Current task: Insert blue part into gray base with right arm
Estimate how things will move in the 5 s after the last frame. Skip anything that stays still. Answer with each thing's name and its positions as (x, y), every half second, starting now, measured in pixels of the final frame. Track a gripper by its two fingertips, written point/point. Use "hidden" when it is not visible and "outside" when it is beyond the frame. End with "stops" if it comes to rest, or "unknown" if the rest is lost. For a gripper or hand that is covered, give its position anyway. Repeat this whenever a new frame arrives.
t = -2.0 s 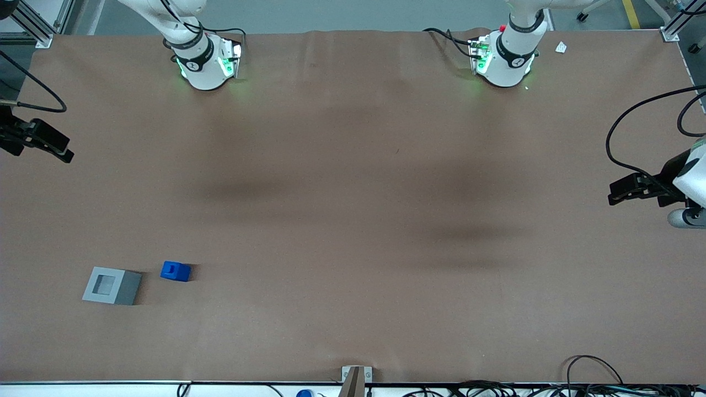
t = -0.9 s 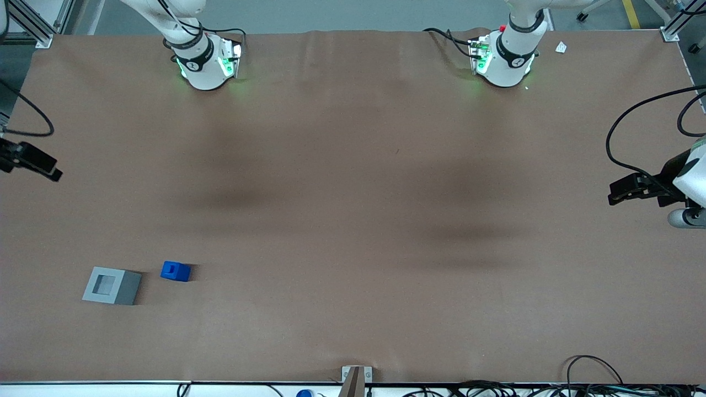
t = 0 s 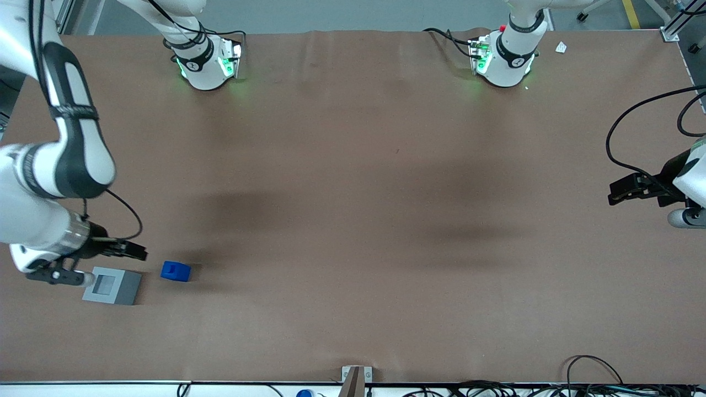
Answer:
blue block: (175, 271) (175, 271) (175, 271) (175, 271) (175, 271) (175, 271) (169, 271) (145, 272) (121, 272) (104, 274) (100, 280)
gripper: (114, 253)/(145, 257) (146, 265)/(175, 268) (156, 269)/(185, 271) (162, 272)/(186, 275) (162, 273)/(181, 275) (166, 272)/(182, 274) (167, 272)/(182, 273) (135, 274)/(151, 277) (105, 270)/(120, 275) (92, 275)/(109, 278) (84, 280)/(101, 283)

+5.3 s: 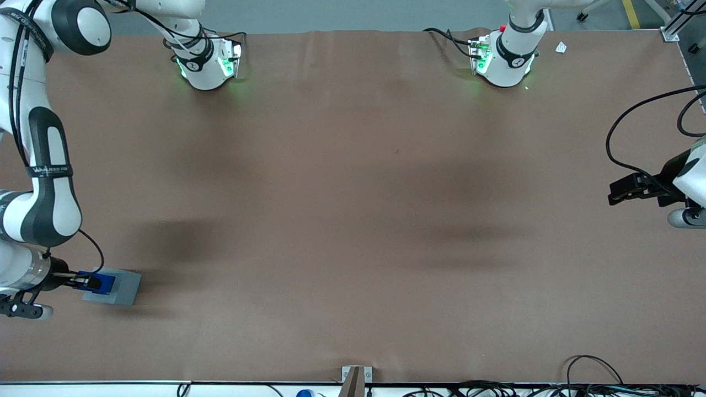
gripper: (84, 283)/(101, 286) (85, 285)/(102, 287) (92, 288)/(108, 290) (87, 287)/(112, 291) (84, 286)/(114, 291) (55, 257)/(89, 262) (41, 200)/(80, 205) (35, 145)/(79, 150) (37, 140)/(82, 145) (37, 139)/(82, 143) (29, 136)/(75, 140)

